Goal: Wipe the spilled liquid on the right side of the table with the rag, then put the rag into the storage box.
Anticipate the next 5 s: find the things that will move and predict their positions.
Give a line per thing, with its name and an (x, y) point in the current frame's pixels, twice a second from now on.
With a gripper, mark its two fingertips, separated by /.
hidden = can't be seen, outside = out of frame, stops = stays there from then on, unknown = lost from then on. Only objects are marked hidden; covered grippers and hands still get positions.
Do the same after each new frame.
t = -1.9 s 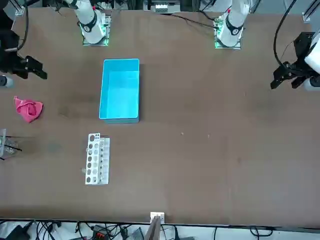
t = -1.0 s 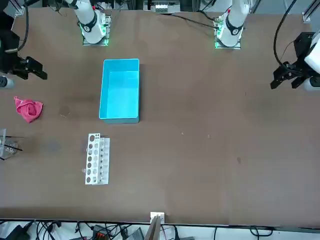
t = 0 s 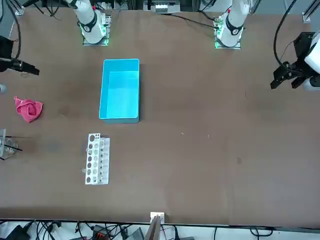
left gripper: (38, 75)/(21, 71) (34, 89)/(21, 86) (33, 100)/(22, 96) (36, 106)/(26, 103) (38, 108)/(30, 105) (38, 106)/(32, 104) (37, 105)/(34, 104) (37, 105)/(34, 104) (35, 104)/(32, 103) (31, 103)/(28, 102) (27, 102)/(24, 101)

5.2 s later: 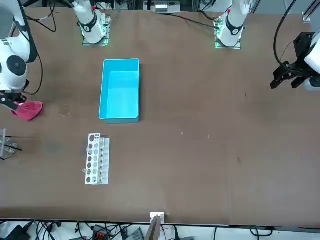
pink rag: (28, 109) (29, 108) (29, 107) (35, 107) (45, 109) (60, 109) (75, 108) (81, 106) (82, 107) (76, 105) (67, 104)
left gripper: (25, 101)/(22, 101) (28, 99)/(25, 98) (31, 97)/(29, 96) (44, 96)/(42, 95) (67, 98)/(66, 97) (84, 101)/(83, 99) (97, 102)/(96, 99) (97, 96)/(96, 94) (83, 94)/(82, 92) (66, 98)/(64, 96) (48, 103)/(47, 101)

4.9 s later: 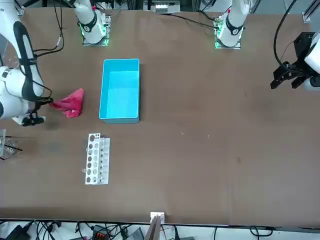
pink rag: (70, 104) (59, 105) (43, 108) (40, 109) (37, 111) (38, 111) (51, 109) (67, 111) (79, 113) (80, 113) (80, 110)
left gripper: (53, 102)/(51, 100) (36, 104)/(35, 103) (15, 109)/(14, 107) (23, 109)/(22, 107) (31, 109)/(30, 107) (43, 110)/(42, 108) (69, 113)/(68, 112) (84, 113)/(83, 111) (96, 113)/(95, 110) (98, 106)/(97, 104) (92, 94)/(91, 92)

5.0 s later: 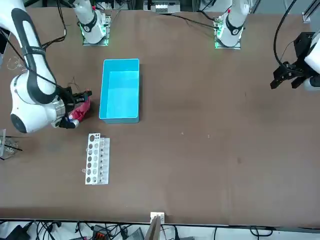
pink rag: (80, 110) (79, 111) (77, 113) (69, 112) (53, 112) (36, 114) (28, 114) (31, 114) (42, 104) (52, 95) (41, 100)
left gripper: (92, 94)/(91, 92) (85, 94)/(84, 92) (70, 101)/(69, 99) (50, 107)/(49, 105) (28, 107)/(27, 105) (7, 108)/(6, 106) outside (13, 97)/(11, 96) (18, 87)/(16, 85) (23, 76)/(21, 75) (19, 75)/(17, 74)

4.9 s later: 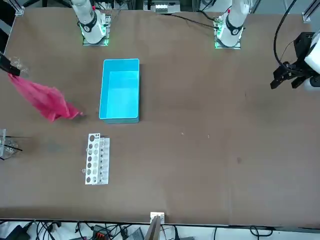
pink rag: (46, 101) (26, 98) (49, 98) (69, 90) (85, 89) (97, 95) (109, 101) (115, 104) stops
left gripper: (19, 75)/(18, 74) (17, 77)/(15, 76) (23, 76)/(22, 75) (55, 63)/(53, 63) (77, 60)/(75, 59) (90, 66)/(88, 65) (103, 72)/(101, 71) (104, 79)/(98, 77) (85, 88)/(70, 84) (52, 87)/(32, 88) (46, 85)/(25, 87)

